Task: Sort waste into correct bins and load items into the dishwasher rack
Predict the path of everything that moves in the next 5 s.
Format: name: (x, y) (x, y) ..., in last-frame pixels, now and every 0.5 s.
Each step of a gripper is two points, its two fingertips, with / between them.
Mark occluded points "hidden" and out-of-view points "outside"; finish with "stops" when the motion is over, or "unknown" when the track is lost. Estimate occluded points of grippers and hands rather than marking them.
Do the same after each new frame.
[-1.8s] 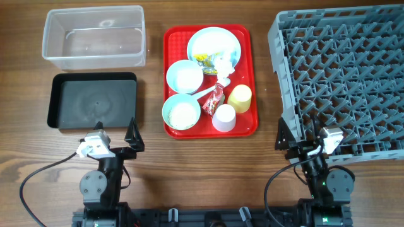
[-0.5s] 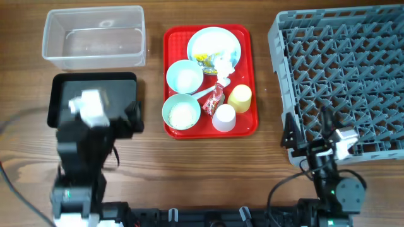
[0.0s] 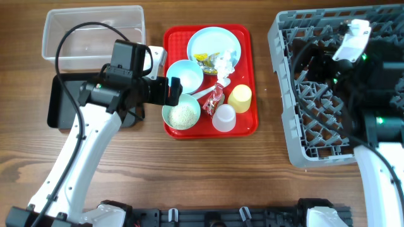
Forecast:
yellow wrapper: (207, 63) hidden hidden (215, 58) (130, 43) hidden (105, 53) (105, 53) (105, 53) hidden hidden
crumpled white napkin: (223, 66) (223, 66) (224, 64) (228, 41) hidden hidden (133, 47) stops
robot's left gripper: (150, 84)/(181, 89) (190, 42)/(218, 48) (218, 64)/(225, 67) (224, 51)/(224, 51) (117, 18)/(117, 18) (102, 34)/(131, 27) (209, 91)/(228, 102) (209, 94)/(224, 101) (218, 99)/(218, 99) (179, 48)/(179, 48) (97, 26)/(127, 19)
robot's right gripper: (293, 42)/(327, 45) (286, 60)/(317, 64) (288, 65)/(321, 70) (289, 65)/(322, 70) (289, 65)/(323, 70) (289, 66)/(322, 70) (287, 67)/(319, 72) stops

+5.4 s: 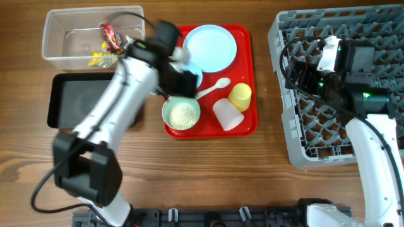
green bowl: (181, 112) (181, 112) hidden hidden (108, 89) (108, 88) (107, 87) (113, 84) (157, 101) (183, 112) (183, 112)
white rice: (182, 116) hidden hidden hidden (105, 110) stops
robot's left gripper: (168, 88)/(194, 91) (197, 123)/(201, 125) (198, 112)/(198, 112) (121, 92)/(121, 92) (105, 79)/(105, 79) (103, 75)/(103, 75) (103, 76)/(103, 76) (110, 73)/(110, 73) (200, 111)/(200, 111) (188, 113)/(210, 124) (130, 79)/(160, 69)
robot's right gripper: (286, 70)/(318, 75) (286, 70)/(317, 75) (286, 70)/(317, 75) (286, 70)/(317, 75) (286, 70)/(317, 75) (286, 71)/(317, 76) (286, 71)/(317, 76) (286, 71)/(317, 76) (285, 71)/(317, 76) (279, 72)/(310, 77) (222, 73)/(254, 62)

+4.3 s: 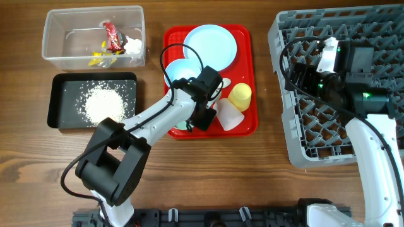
pale pink cup: (228, 114) (228, 114) (228, 114) (228, 114) (228, 114) (227, 116) (251, 117) (312, 110) (373, 104) (400, 113) (367, 129)
robot's left gripper: (194, 116)/(207, 124) (150, 76)/(182, 72) (125, 79)/(155, 68) (125, 79)/(155, 68) (87, 88)/(112, 67) stops
robot's right gripper: (285, 72)/(317, 77) (241, 72)/(272, 65) (222, 80)/(252, 68) (206, 102)/(229, 84) (206, 111)/(228, 94) (208, 121)/(228, 105) (215, 122)/(229, 111) (220, 66)/(241, 58) (346, 75)/(368, 88) (374, 109)/(389, 127) (350, 111)/(370, 131)

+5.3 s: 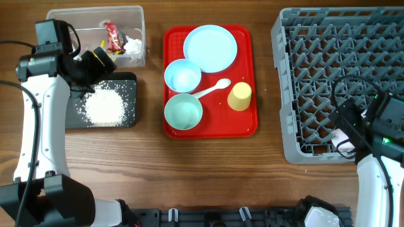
yellow cup: (240, 96) (240, 96) (240, 96) (240, 96) (240, 96) (239, 89) (238, 81) (239, 93) (241, 96) (242, 96) (247, 97)
robot's right gripper: (341, 109)/(365, 131) (339, 105)/(360, 125) (319, 80)/(345, 91) (232, 70)/(257, 67) (228, 95)/(255, 92) (232, 101)/(252, 99) (232, 81)/(257, 77) (230, 80)/(254, 74) (228, 94)/(253, 89) (234, 94)/(253, 91) (237, 92)/(257, 89)

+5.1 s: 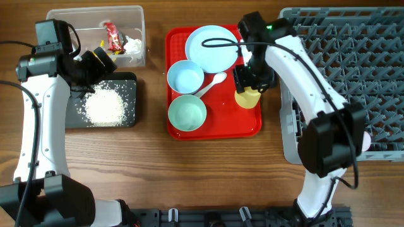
green bowl: (187, 113) (187, 113) (187, 113) (187, 113) (187, 113) (187, 113) (188, 113) (190, 112) (193, 111) (234, 83) (286, 49)
yellow cup: (248, 95) (348, 90) (400, 110) (384, 134) (383, 136) (383, 137) hidden hidden (383, 137) stops
robot's right gripper: (240, 91)/(260, 88) (342, 81)/(366, 90) outside (382, 124)/(399, 141) (383, 124)/(402, 144) (395, 105)/outside (252, 52)/(275, 54) (193, 96)/(210, 93) (205, 108)/(213, 106) (239, 86)/(240, 86) (355, 3)/(355, 3)

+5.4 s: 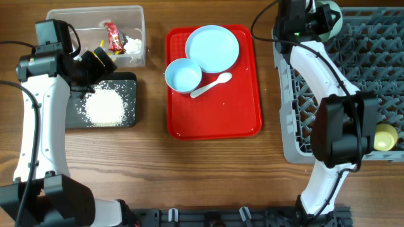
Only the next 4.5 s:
green bowl: (327, 21) (321, 26) (313, 37) (304, 42) (300, 42) (300, 42) (299, 42) (299, 42) hidden (299, 42)
light blue bowl: (183, 76) (183, 76) (183, 76) (183, 76) (183, 76) (183, 76) (181, 76) (211, 61) (307, 56) (346, 67)
robot's right gripper: (339, 14)/(339, 14) (332, 21)/(332, 21) (315, 34)/(324, 26) (293, 53)/(310, 38) (285, 52)/(307, 41) (219, 56)/(239, 52) (193, 77)/(198, 77) (211, 73)/(211, 73) (339, 58)/(339, 58) (347, 70)/(347, 70)

